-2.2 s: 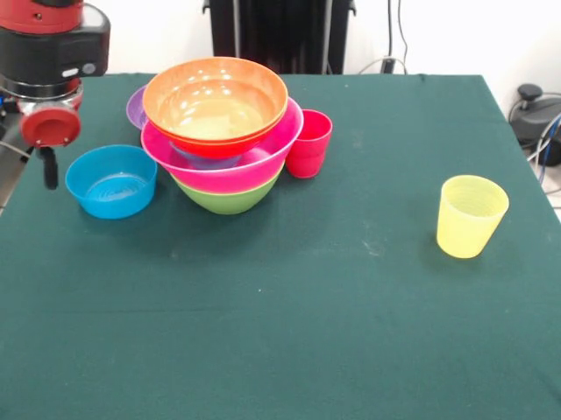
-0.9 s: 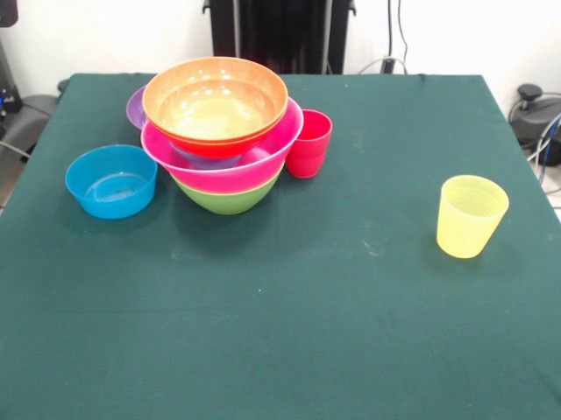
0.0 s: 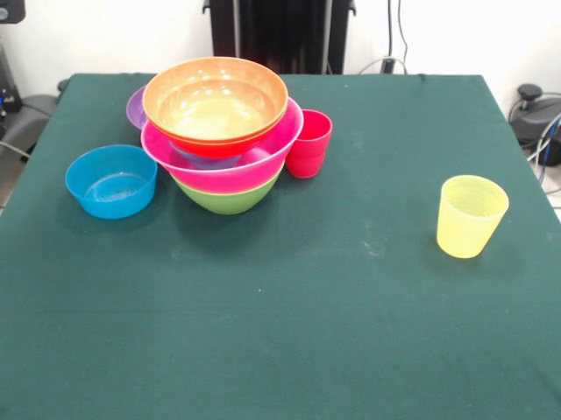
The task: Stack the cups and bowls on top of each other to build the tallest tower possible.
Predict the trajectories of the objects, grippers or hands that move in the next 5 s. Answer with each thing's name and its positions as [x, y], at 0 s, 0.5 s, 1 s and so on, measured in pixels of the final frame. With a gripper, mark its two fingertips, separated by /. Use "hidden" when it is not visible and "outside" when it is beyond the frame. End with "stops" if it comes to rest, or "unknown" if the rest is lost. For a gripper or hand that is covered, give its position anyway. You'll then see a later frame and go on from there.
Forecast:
gripper: outside outside [5, 162]/outside [21, 167]/[11, 148] [27, 169]/[16, 150] [40, 172]/[29, 154] [56, 176]/[43, 158] [66, 173]/[47, 158] [70, 171]/[46, 160] [83, 173]/[56, 163] [119, 182]/[92, 172]

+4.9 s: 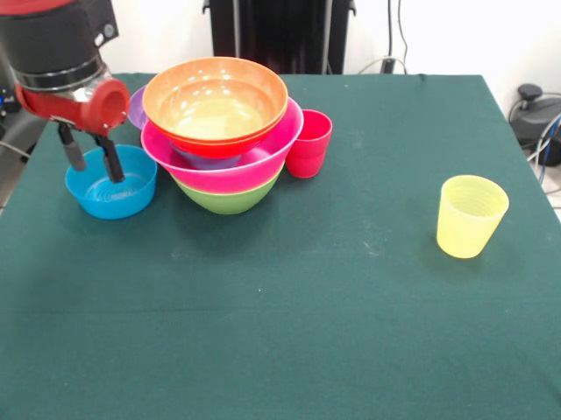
gripper: [113, 181]/[86, 171] [139, 190]/[111, 181] [147, 195]/[119, 187] [145, 194]/[118, 186] [151, 186]/[123, 178] [151, 189]/[124, 180] [137, 187]/[110, 178] [117, 179]/[91, 168] [106, 173]/[81, 161] [101, 181]/[75, 168] [99, 190]/[73, 177]

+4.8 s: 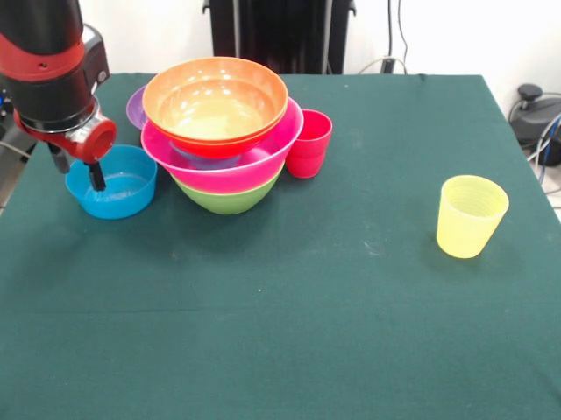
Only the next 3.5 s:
gripper: [97, 188]/[72, 175] [107, 191]/[81, 178] [122, 213]/[93, 199] [132, 239]/[103, 225] [169, 254]/[138, 240] [172, 216]/[142, 203] [96, 191]/[70, 176] [38, 182]/[16, 165]

